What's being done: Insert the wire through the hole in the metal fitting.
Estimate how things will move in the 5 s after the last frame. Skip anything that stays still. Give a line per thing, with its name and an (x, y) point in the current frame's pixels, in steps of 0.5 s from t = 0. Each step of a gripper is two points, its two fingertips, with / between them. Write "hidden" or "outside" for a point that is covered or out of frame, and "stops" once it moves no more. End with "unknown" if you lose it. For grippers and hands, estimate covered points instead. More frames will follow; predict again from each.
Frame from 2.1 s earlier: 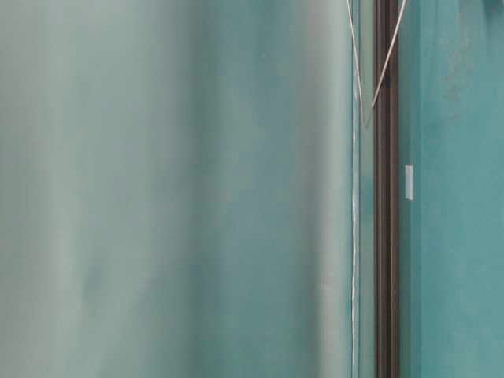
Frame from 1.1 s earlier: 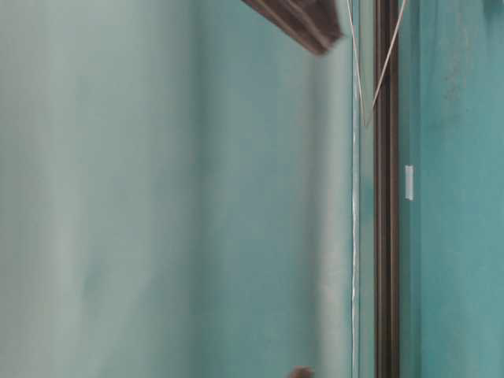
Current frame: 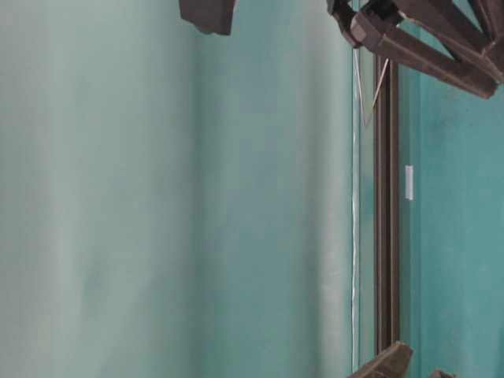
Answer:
flat beige wire: hidden hidden hidden hidden hidden (365, 94) (359, 35) (449, 32) hidden hidden hidden
right gripper: (488, 94)/(502, 81) outside outside outside outside (357, 83)/(365, 76) outside (486, 18)/(495, 12) outside outside outside
left gripper: (405, 345)/(446, 372) (408, 349)/(443, 376) (409, 349)/(444, 376) (409, 350)/(444, 376) (408, 349)/(443, 376) (402, 351)/(434, 376) (408, 363)/(423, 372) (450, 363)/(460, 368) (478, 346)/(489, 352) (489, 337)/(499, 343) (494, 337)/(502, 342)

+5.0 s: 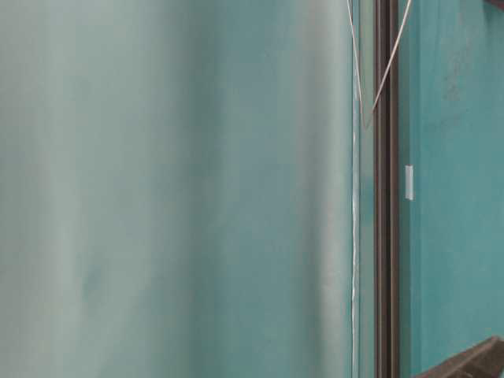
left gripper: (495, 337)/(502, 342) (494, 336)/(502, 341) (493, 335)/(502, 340) (492, 333)/(502, 339) (492, 333)/(502, 339) (492, 330)/(502, 336) (491, 325)/(502, 331) outside outside outside outside

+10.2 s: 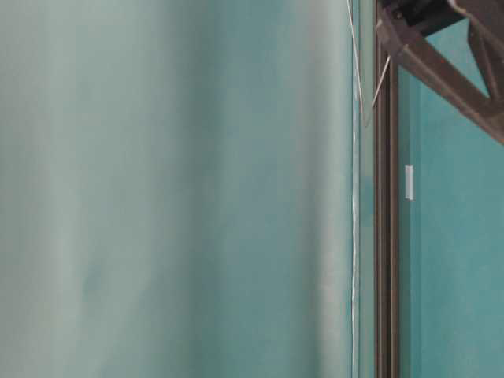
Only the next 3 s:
right gripper: outside (442, 118)/(497, 98) (422, 118)/(477, 97) (413, 118)/(467, 96) (410, 118)/(465, 96) (415, 117)/(468, 97) (425, 113)/(460, 100)

